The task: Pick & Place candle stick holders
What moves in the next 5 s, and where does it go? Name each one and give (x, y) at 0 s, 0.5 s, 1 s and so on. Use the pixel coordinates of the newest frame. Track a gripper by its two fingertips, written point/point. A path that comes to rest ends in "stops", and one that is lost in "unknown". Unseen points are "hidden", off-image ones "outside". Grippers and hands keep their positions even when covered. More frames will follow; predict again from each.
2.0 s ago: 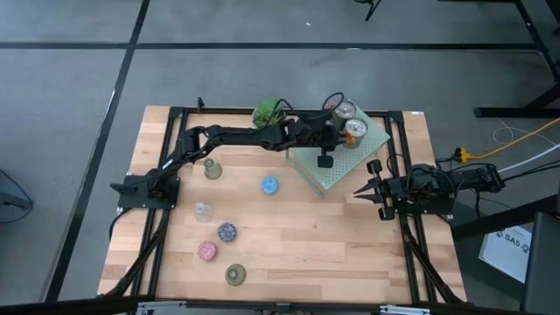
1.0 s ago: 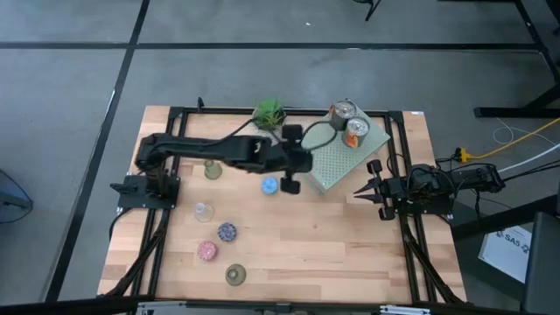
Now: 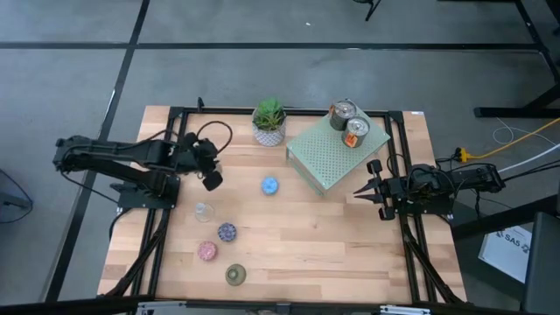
robot's left gripper: (216, 157)/(219, 161) (212, 161)/(217, 169) (207, 161)/(212, 168) (209, 167)/(209, 168) (220, 164)/(220, 166) (235, 153)/(236, 154) (262, 145)/(262, 147) (290, 133)/(290, 134) (311, 126)/(311, 127) (316, 132)/(316, 134) (317, 132)/(316, 134)

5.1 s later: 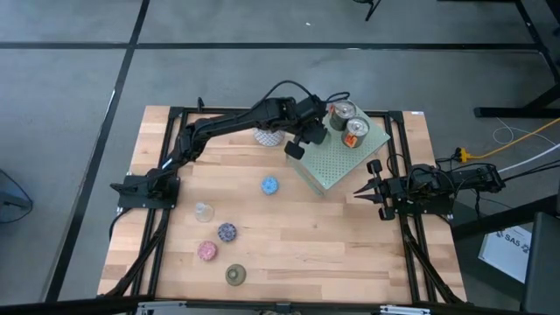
robot's left gripper: (317, 131)/(315, 134) (319, 126)/(317, 132) (322, 122)/(319, 131) (308, 133)/(307, 136) (316, 129)/(315, 130) (309, 129)/(309, 130) (289, 145)/(289, 145) (285, 183)/(285, 184) (288, 180)/(289, 184) (282, 180)/(282, 189) (245, 209)/(246, 216)

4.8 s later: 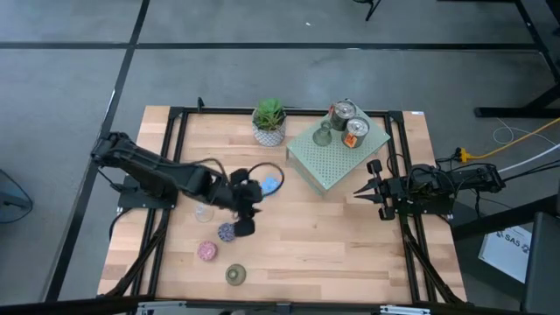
robot's left gripper: (259, 202)/(260, 210) (226, 212)/(228, 217) (216, 216)/(218, 221) (204, 215)/(207, 219) (198, 211)/(202, 215) (199, 207)/(201, 210) (203, 205)/(203, 205) (220, 196)/(220, 196) (239, 190)/(239, 190) (247, 190)/(247, 190) (250, 190)/(250, 190)

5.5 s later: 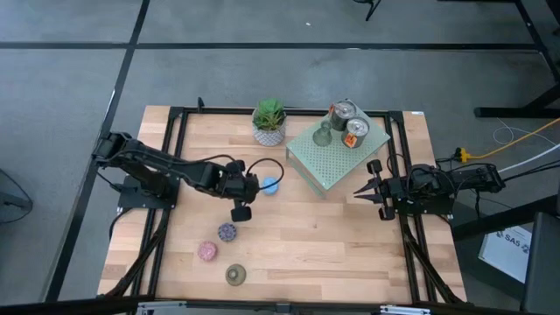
robot's left gripper: (252, 192)/(252, 192) (262, 190)/(262, 190) (262, 190)/(262, 191) (247, 184)/(249, 190) (243, 185)/(246, 195) (239, 187)/(242, 194) (240, 186)/(240, 188) (240, 186)/(240, 187) (243, 189)/(243, 190) (254, 186)/(254, 187) (265, 169)/(265, 171)

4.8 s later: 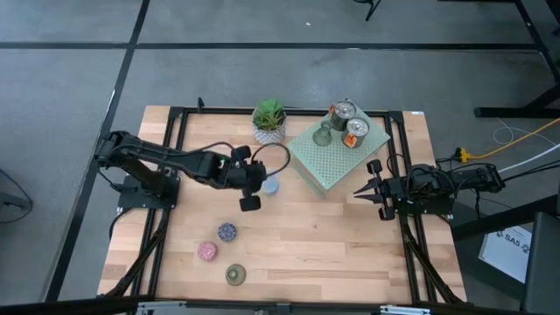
clear glass candlestick holder: (270, 184) (279, 164) (310, 160) (317, 157) (317, 156) hidden hidden hidden hidden hidden hidden
robot's left gripper: (261, 177)/(262, 178) (273, 160)/(273, 162) (308, 157)/(308, 158) (317, 153)/(317, 155) (316, 149)/(316, 151) (316, 147)/(316, 151) (320, 141)/(320, 149) (304, 147)/(305, 154) (306, 159)/(306, 159) (314, 157)/(314, 157) (325, 146)/(325, 146)

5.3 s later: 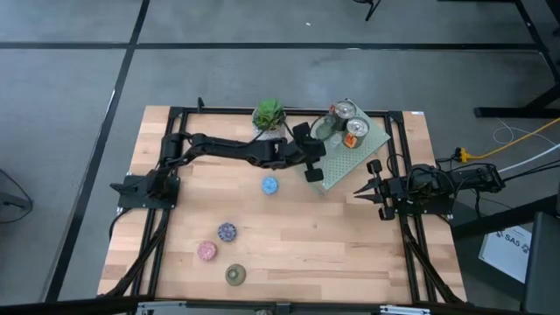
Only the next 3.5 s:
robot's left gripper: (324, 148)/(324, 148) (327, 163)/(327, 164) (330, 154)/(330, 154) (330, 144)/(330, 144) (326, 156)/(326, 156) (277, 185)/(277, 185) (258, 242)/(259, 243) (256, 245)/(258, 255)

